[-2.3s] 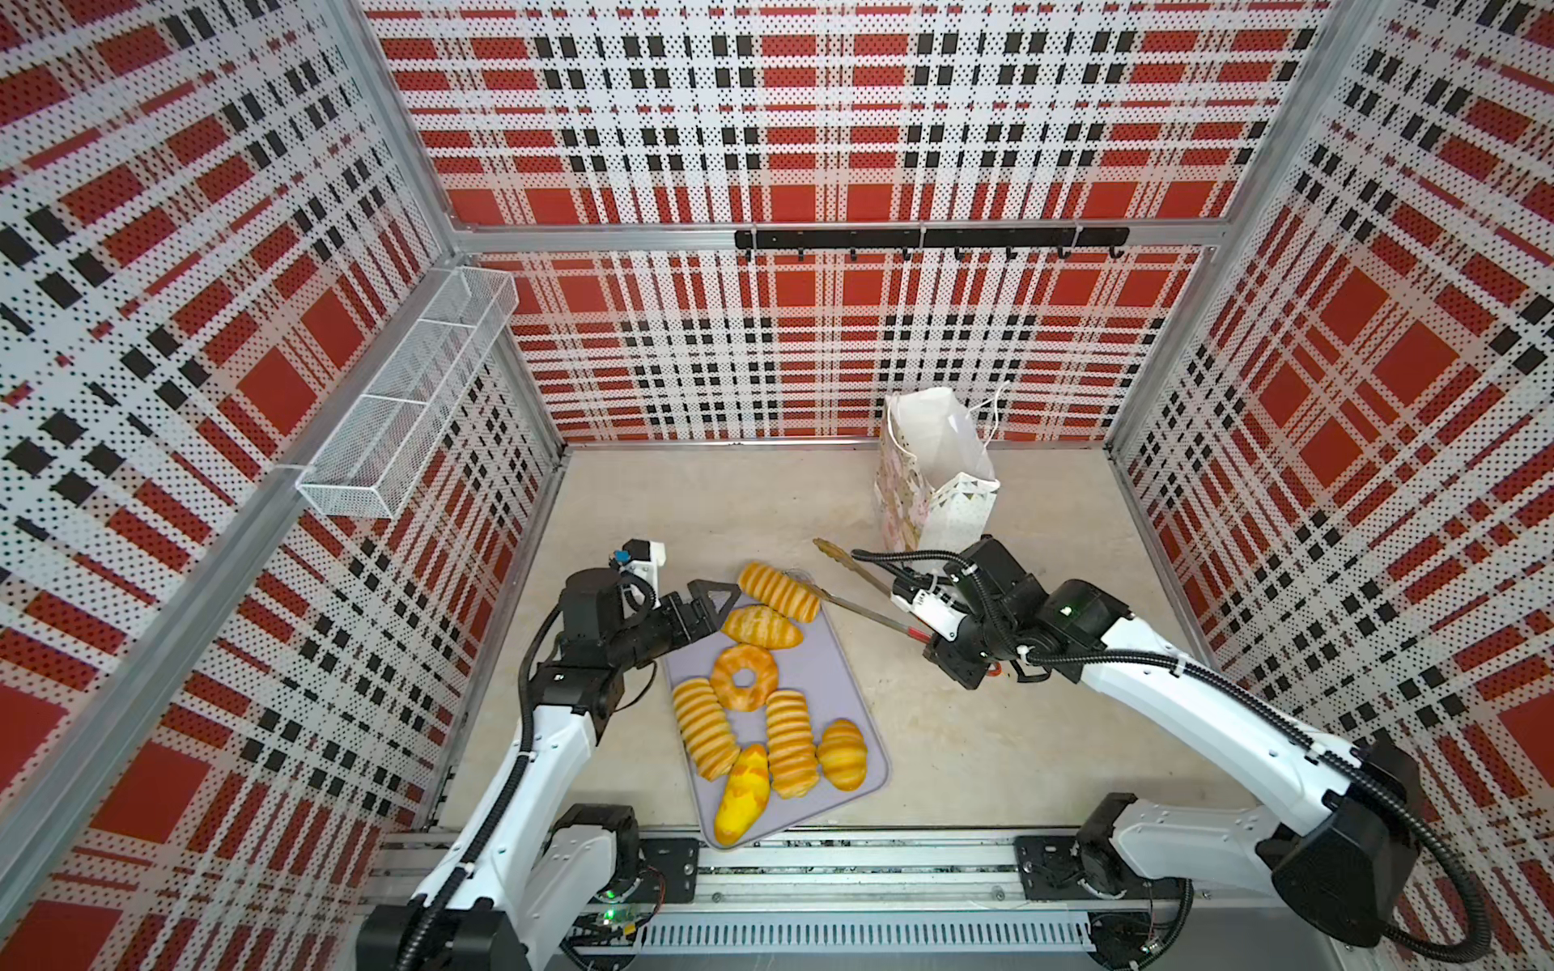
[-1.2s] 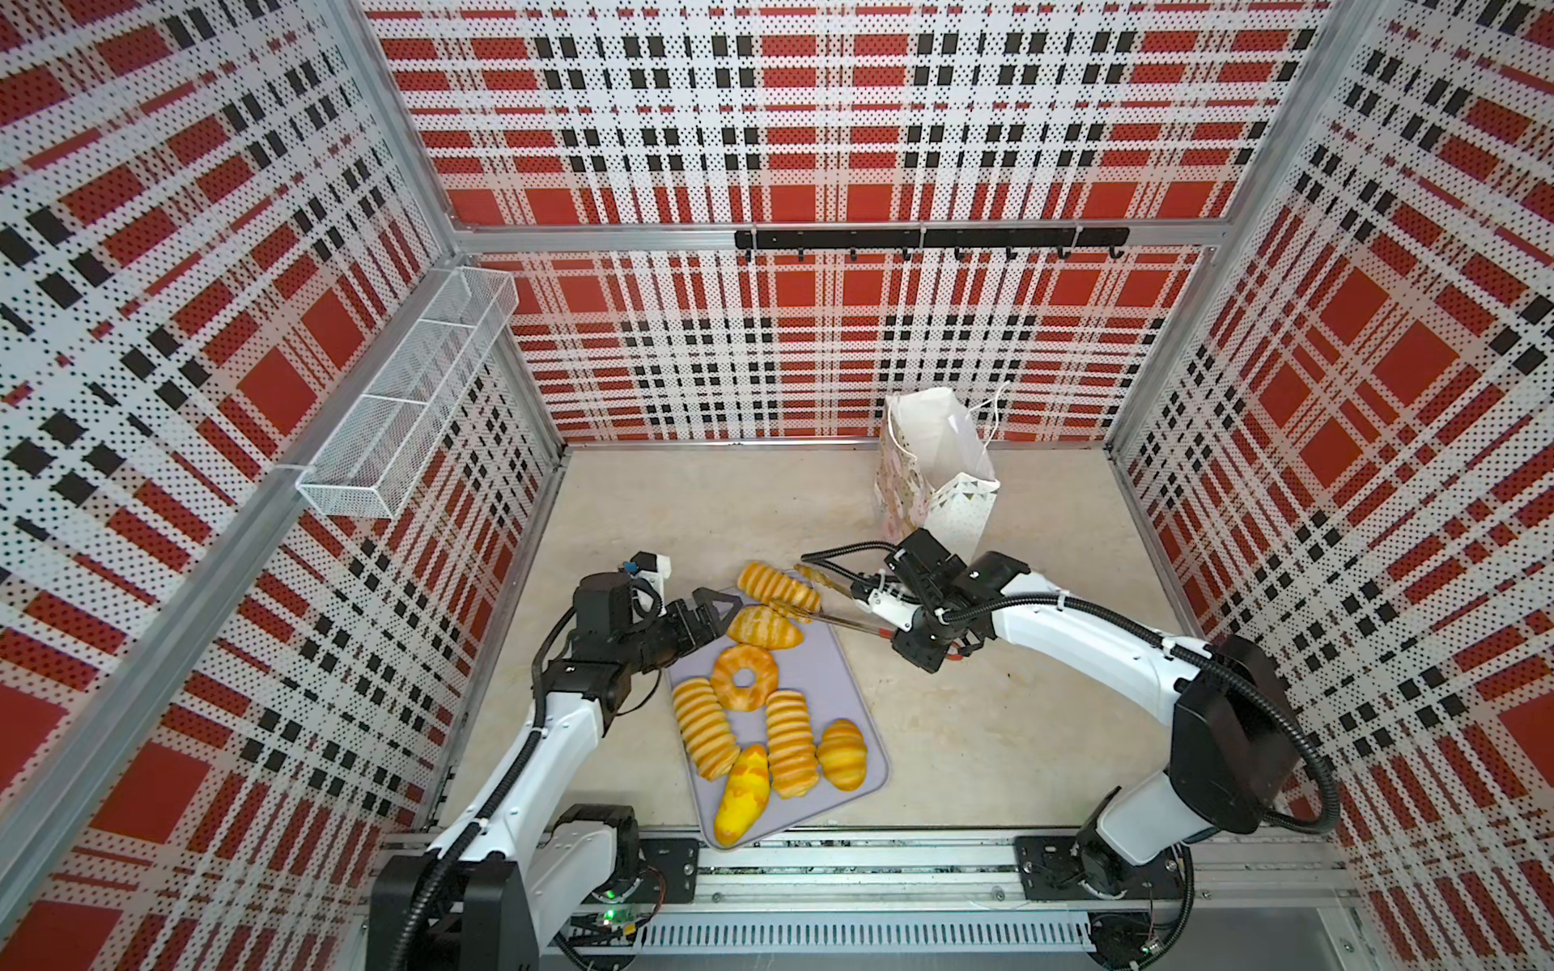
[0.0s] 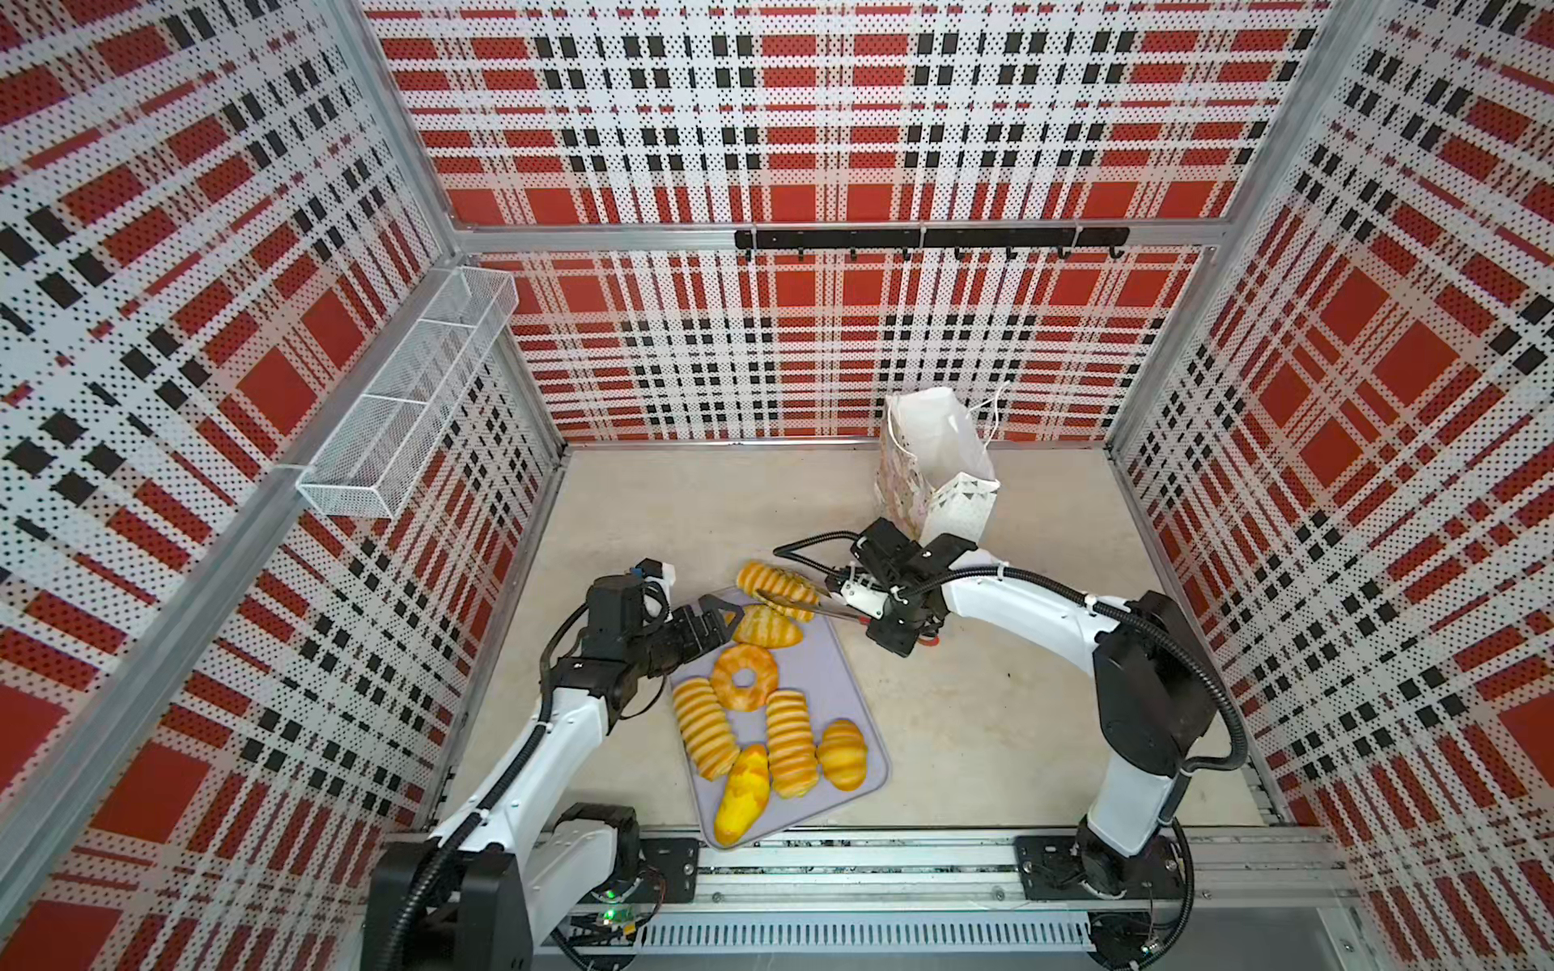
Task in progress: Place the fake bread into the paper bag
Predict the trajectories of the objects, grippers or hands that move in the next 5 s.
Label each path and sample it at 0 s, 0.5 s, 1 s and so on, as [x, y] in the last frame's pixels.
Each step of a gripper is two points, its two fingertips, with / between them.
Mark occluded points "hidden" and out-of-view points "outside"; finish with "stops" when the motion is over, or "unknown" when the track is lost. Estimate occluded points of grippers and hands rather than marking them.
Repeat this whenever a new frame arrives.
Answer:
red-handled metal tongs: [845, 604] [842, 580] [842, 560] [850, 554] [858, 548] [873, 540] [915, 523] [958, 506] [972, 498] stops
ridged long bread: [777, 585] [778, 550] [781, 520] [790, 509] [799, 499] [817, 485] [872, 458] [926, 430] [949, 423] stops
croissant: [762, 626] [762, 626] [762, 624] [758, 614] [754, 603] stops
lavender tray: [777, 709] [777, 709] [776, 706] [769, 693] [763, 680] stops
ring-shaped bread: [743, 677] [743, 677] [742, 675] [738, 663] [734, 651] stops
ridged long bread: [704, 726] [704, 726] [703, 723] [698, 710] [693, 697] stops
ridged long bread: [789, 740] [789, 740] [788, 738] [780, 726] [773, 714] stops
yellow twisted bread: [741, 794] [741, 794] [739, 791] [731, 776] [723, 762] [716, 750] stops
small round bun: [843, 753] [843, 753] [841, 750] [833, 739] [825, 728] stops
robot's left gripper: [702, 636]/[743, 613] [689, 629]/[732, 604] [677, 615]/[707, 593] [686, 622]/[688, 620] [690, 617]/[691, 615] [689, 573]/[691, 571] [687, 533]/[716, 513] [729, 527]/[772, 524] [758, 531]/[802, 541] stops
robot's right gripper: [883, 640]/[888, 629] [887, 631]/[893, 622] [887, 610]/[894, 600] [891, 607]/[897, 598] [892, 606]/[898, 598] [902, 606]/[909, 598] [937, 575]/[946, 567] [971, 572]/[983, 567] [977, 564]/[990, 560] stops

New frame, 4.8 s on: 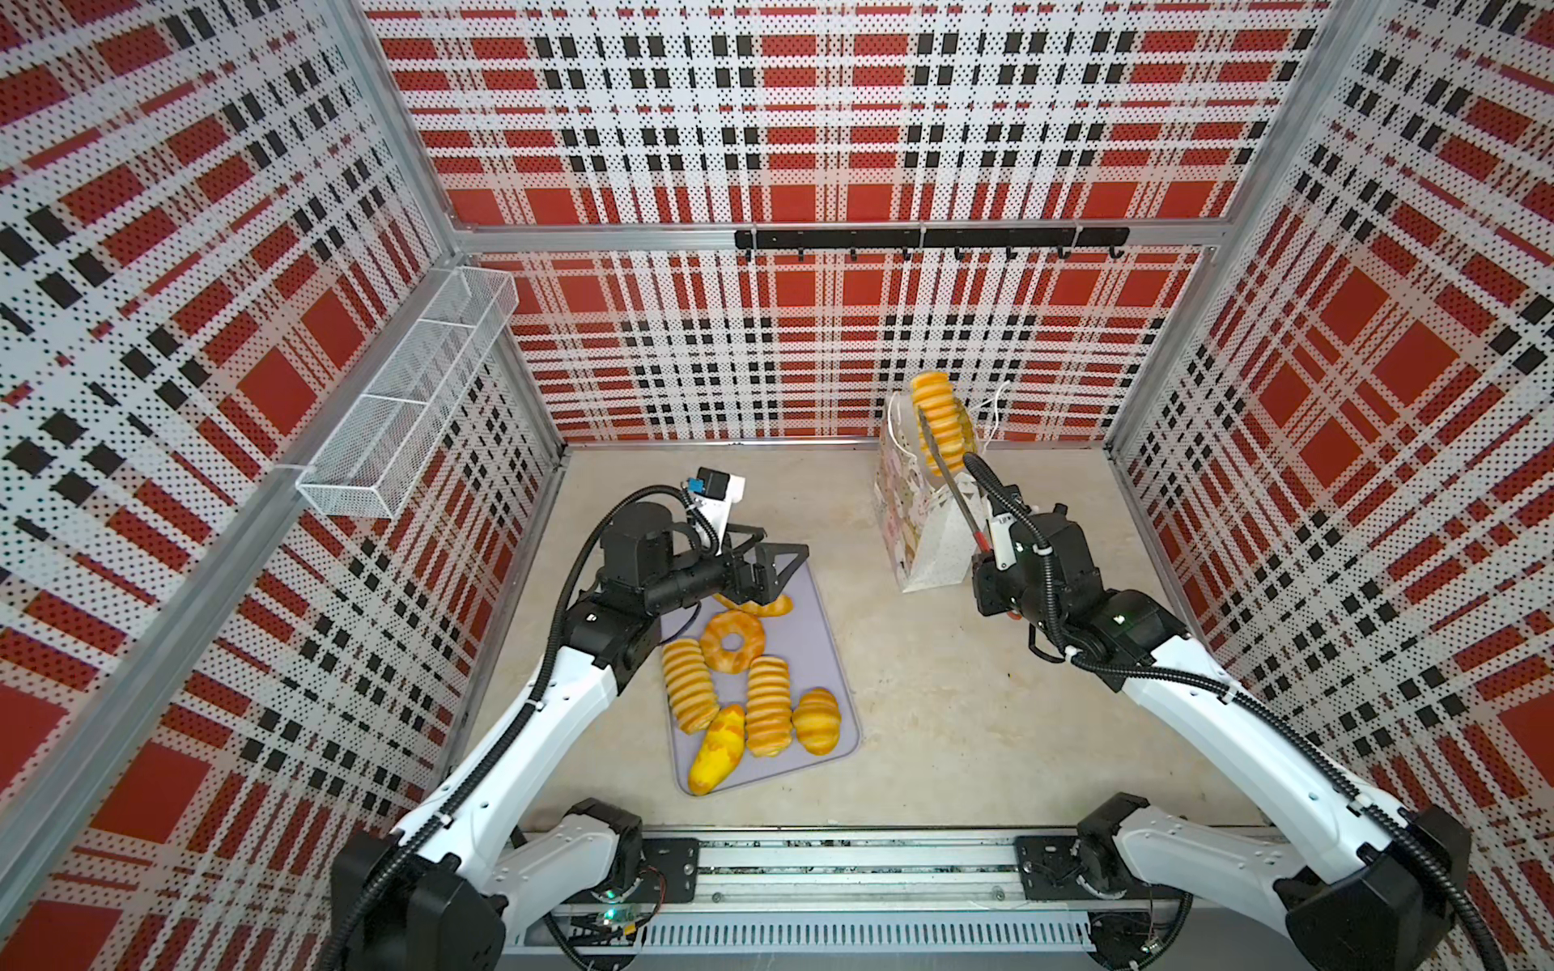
red-handled metal tongs: [966, 490] [972, 486] [975, 487] [957, 511] [889, 551] [835, 597] [850, 609] [839, 606] stops
robot's left gripper: [763, 533]/[806, 551] [763, 535]/[805, 553] [743, 533]/[791, 545] [691, 560]/[742, 557] [663, 600]/[711, 574] [678, 610]/[727, 588] [664, 622]/[709, 594] stops
robot's right gripper: [976, 558]/[995, 554] [976, 556]/[996, 552] [984, 561]/[1003, 555] [985, 587]/[1003, 574] [923, 622]/[935, 605] [881, 643]/[892, 624] [876, 644]/[887, 628] [859, 640]/[868, 624] [853, 633]/[862, 617] [850, 636]/[860, 621] [863, 637]/[870, 626]

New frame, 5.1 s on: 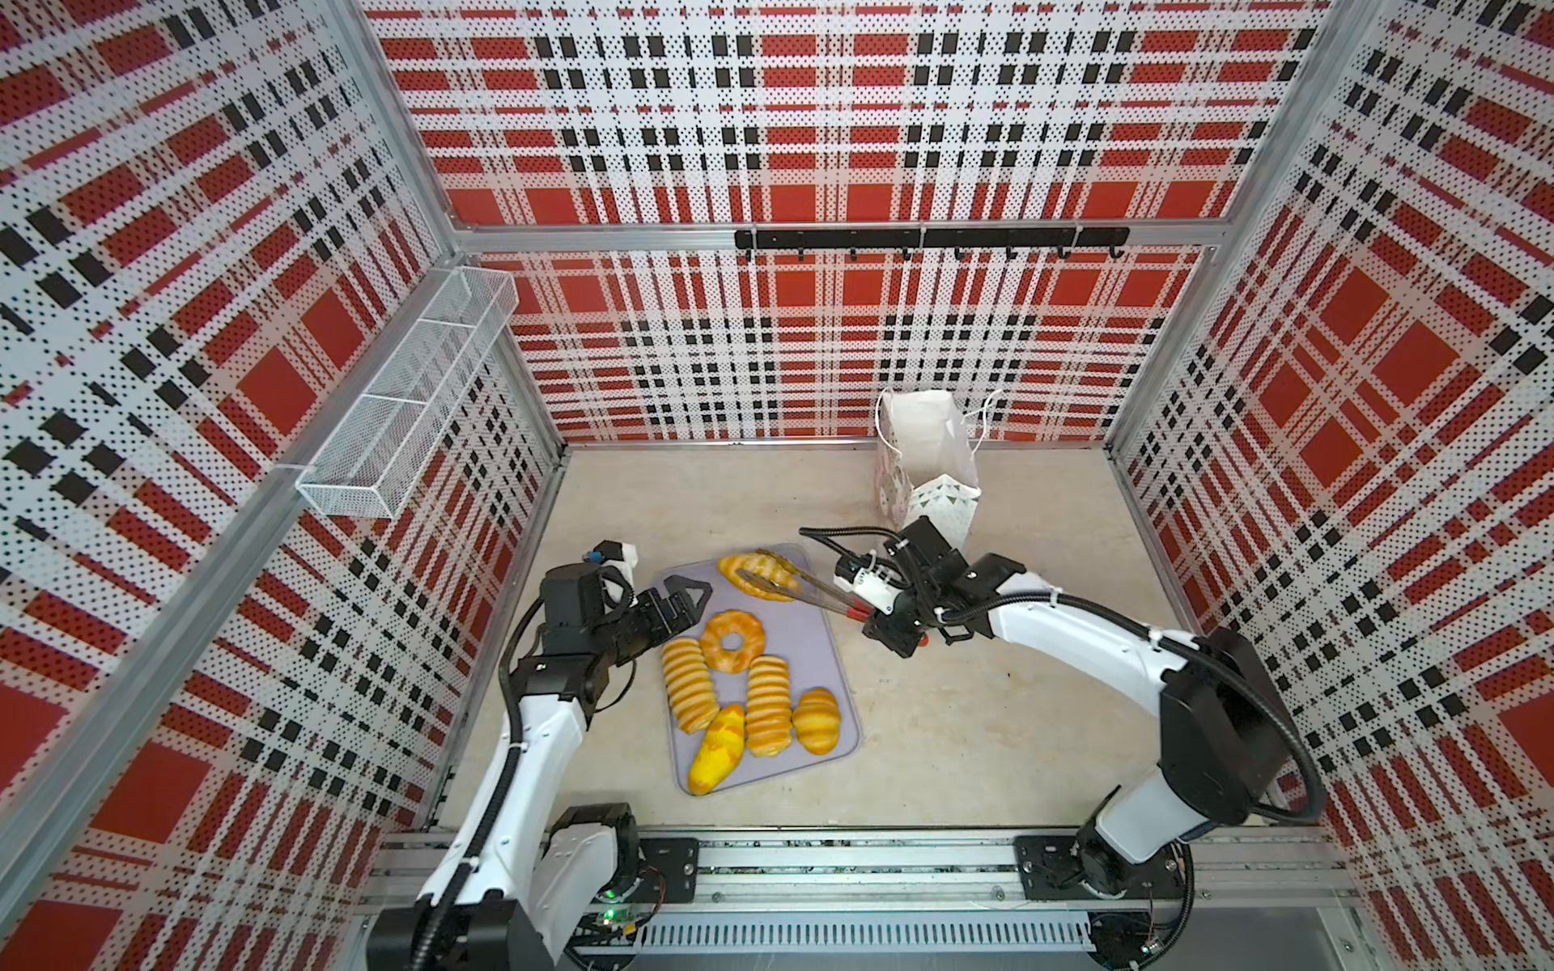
red-handled metal tongs: [833, 600] [846, 568] [898, 529] [947, 494] [955, 484] [954, 483] [951, 483] [937, 494] [883, 559] [852, 587] [851, 585]
croissant: [760, 575] [776, 528] [837, 472] [898, 419] [916, 409] [918, 429] [920, 488] hidden hidden hidden hidden
robot's left gripper: [668, 613]/[709, 588] [662, 581]/[702, 569] [706, 555]/[741, 562] [778, 533]/[813, 547] [805, 521]/[844, 537] [810, 512]/[852, 528] [803, 509]/[846, 526] [762, 525]/[813, 528] [643, 638]/[680, 611] [639, 634]/[660, 619] [651, 633]/[663, 625]
robot's right gripper: [866, 632]/[872, 622] [892, 625]/[901, 612] [928, 598]/[940, 584] [972, 566]/[988, 557] [964, 553]/[980, 547] [969, 543]/[989, 538] [966, 543]/[986, 537] [951, 566]/[967, 556] [898, 645]/[908, 632] [883, 650]/[891, 639] [883, 649]/[891, 638]

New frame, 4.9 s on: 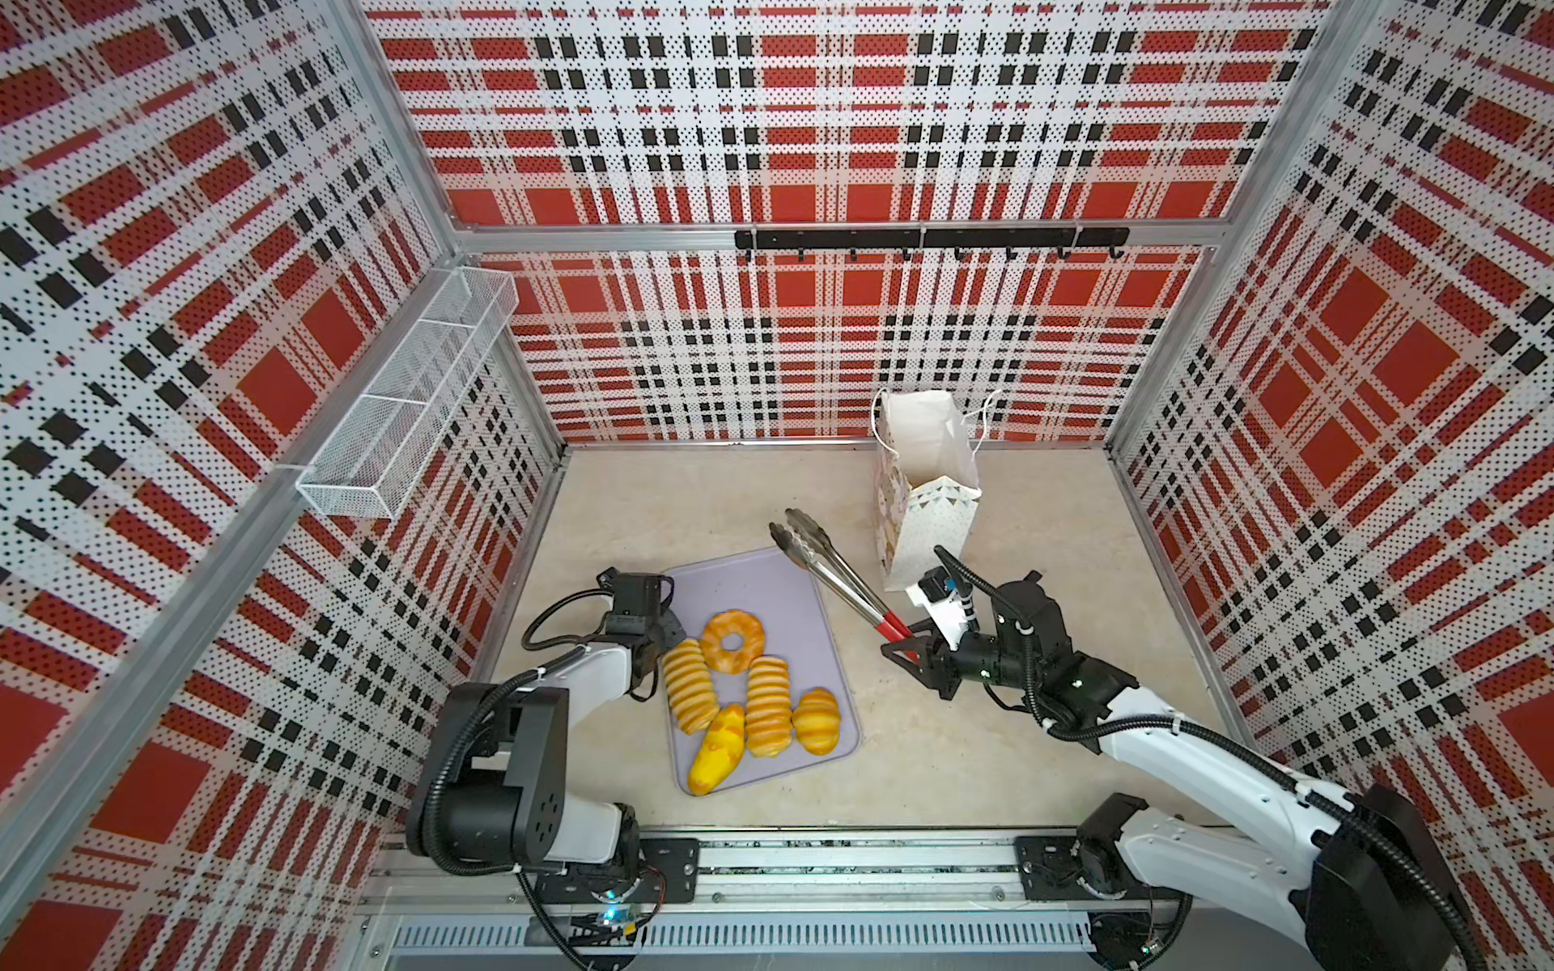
red-handled metal tongs: [850, 585] [855, 585] [862, 576] [866, 577] [870, 590] [896, 604] [921, 627] [931, 657] [940, 685] [942, 704] [930, 711]
lavender tray: [758, 670] [770, 638] [789, 611] [796, 600] stops
ring-shaped bread: [731, 641] [743, 614] [766, 586] [775, 575] stops
ridged long bread: [690, 687] [711, 660] [729, 626] [736, 612] stops
ridged long bread: [767, 704] [792, 665] [804, 639] stops
yellow twisted bread: [716, 750] [753, 714] [761, 681] [765, 668] stops
small round bun: [818, 719] [840, 670] [851, 651] [855, 643] stops
robot's left gripper: [648, 635]/[663, 624] [668, 617]/[672, 615] [703, 570]/[706, 568] [690, 560]/[705, 553] [671, 559]/[720, 537] [702, 572]/[748, 563] [740, 601]/[781, 594] [745, 615]/[785, 609] [752, 622]/[793, 618] stops
robot's right gripper: [882, 650]/[891, 638] [886, 651]/[895, 640] [892, 641]/[902, 631] [893, 642]/[904, 633] [897, 643]/[909, 634] [913, 652]/[927, 646] [931, 688]/[948, 682] [943, 714]/[962, 710] [946, 732]/[966, 728] [946, 749]/[967, 745] [939, 749]/[957, 746]

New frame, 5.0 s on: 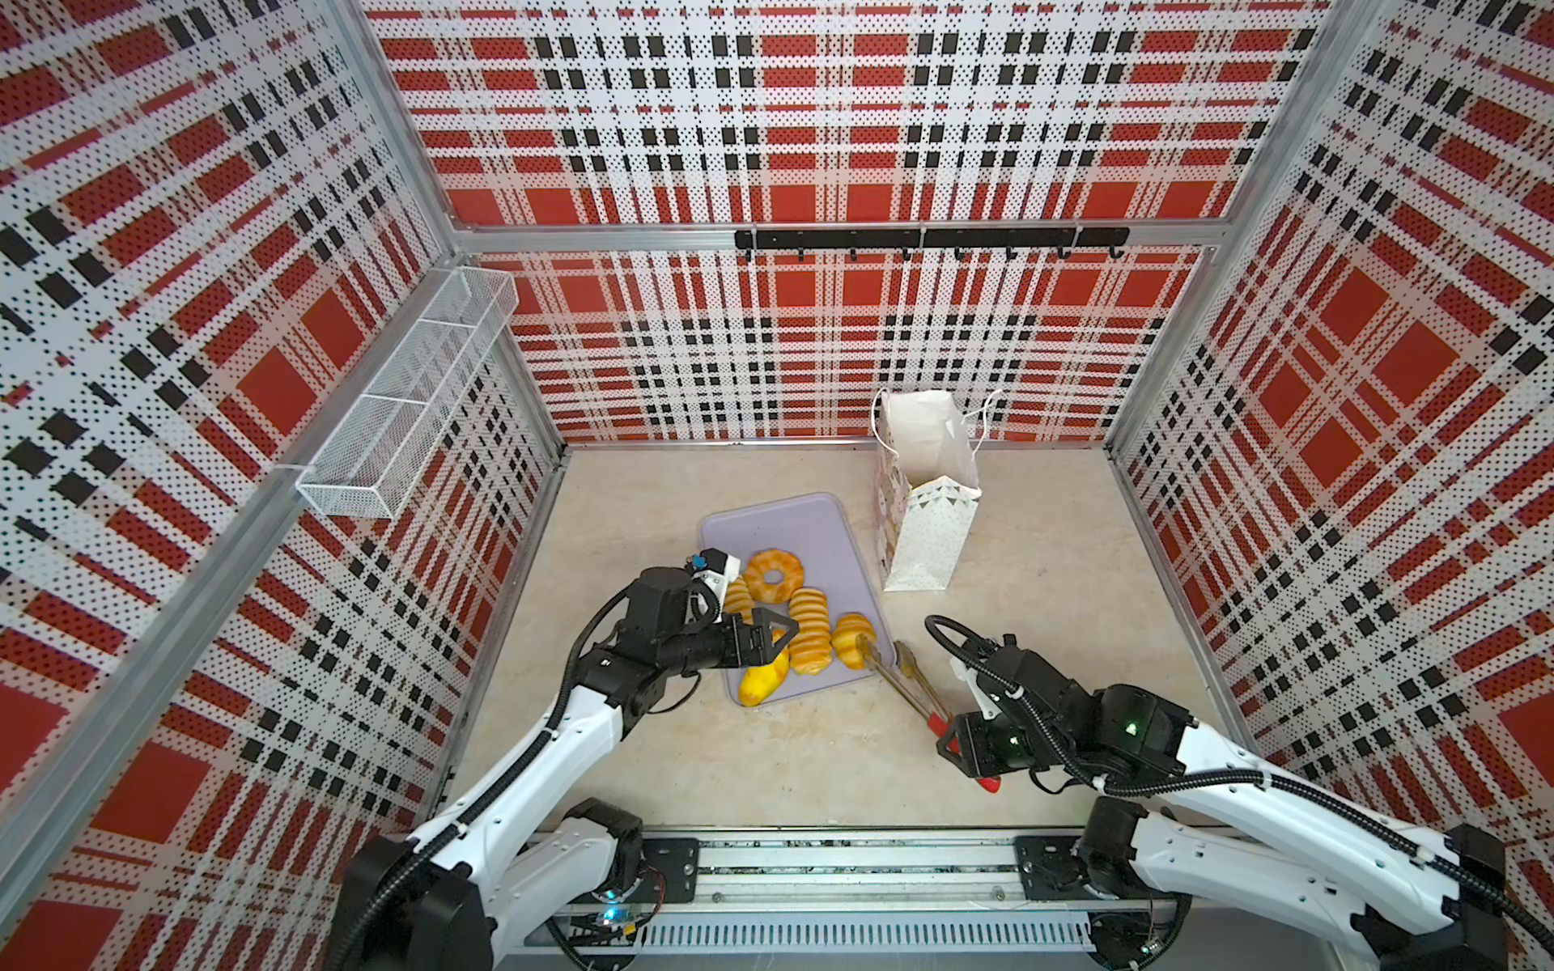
red-handled metal tongs: [930, 711] [932, 701] [930, 689] [902, 650] [851, 588] [821, 553] [799, 526] [790, 518] [780, 519] [804, 533] [854, 555]
robot's left gripper: [755, 631]/[798, 628] [752, 631]/[796, 627] [752, 630]/[796, 626] [755, 616]/[795, 610] [765, 564]/[797, 569] [778, 540]/[808, 549] [777, 530]/[800, 543] [805, 520]/[811, 523] [810, 519]/[812, 521] [811, 534]/[813, 536] [828, 543]/[835, 552]
robot's right gripper: [939, 749]/[957, 746] [950, 737]/[966, 734] [944, 729]/[961, 724] [917, 691]/[932, 686] [867, 648]/[878, 642] [847, 619]/[854, 613] [827, 589]/[832, 584] [801, 584]/[804, 579] [807, 581]/[809, 570] [812, 601]/[813, 584] [804, 598]/[805, 592]

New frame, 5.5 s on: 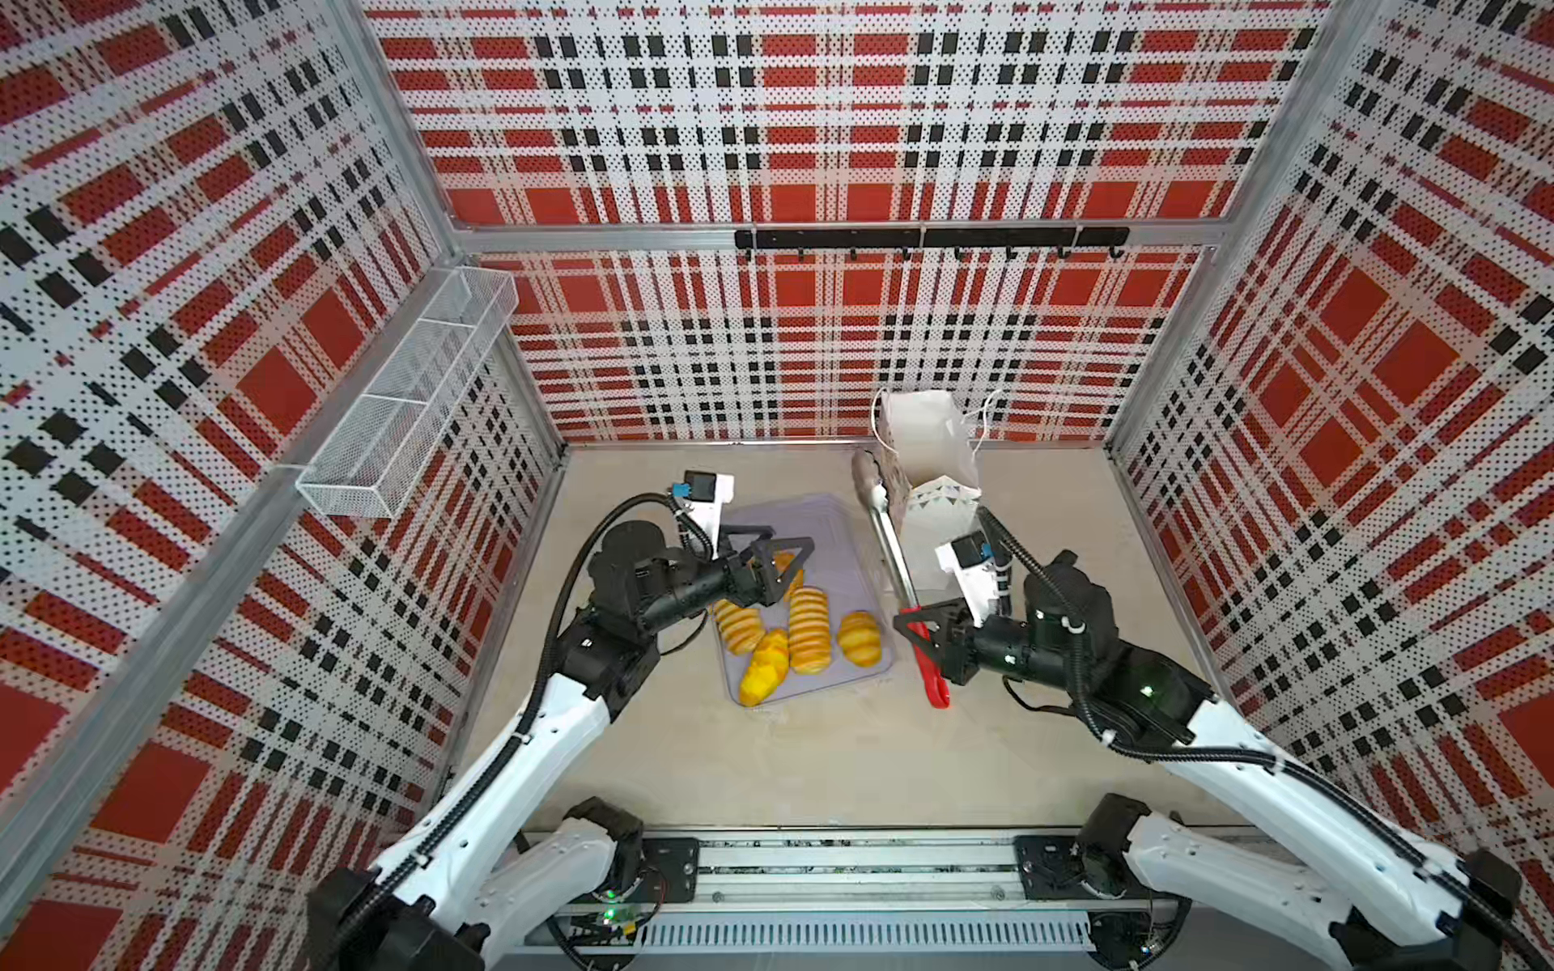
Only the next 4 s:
red-handled metal tongs: [903, 578] [966, 649] [967, 680] [956, 685] [951, 675] [946, 667] [939, 666] stops
robot's left gripper: [771, 531]/[811, 544] [759, 575]/[801, 584] [752, 582]/[796, 589] [747, 586]/[792, 590] [748, 587]/[793, 591] [755, 593]/[800, 598] stops
robot's right gripper: [896, 622]/[900, 619] [975, 685]/[982, 684] [966, 713]/[974, 711] [954, 709]/[964, 705] [946, 701]/[962, 695] [944, 694]/[961, 688] stops

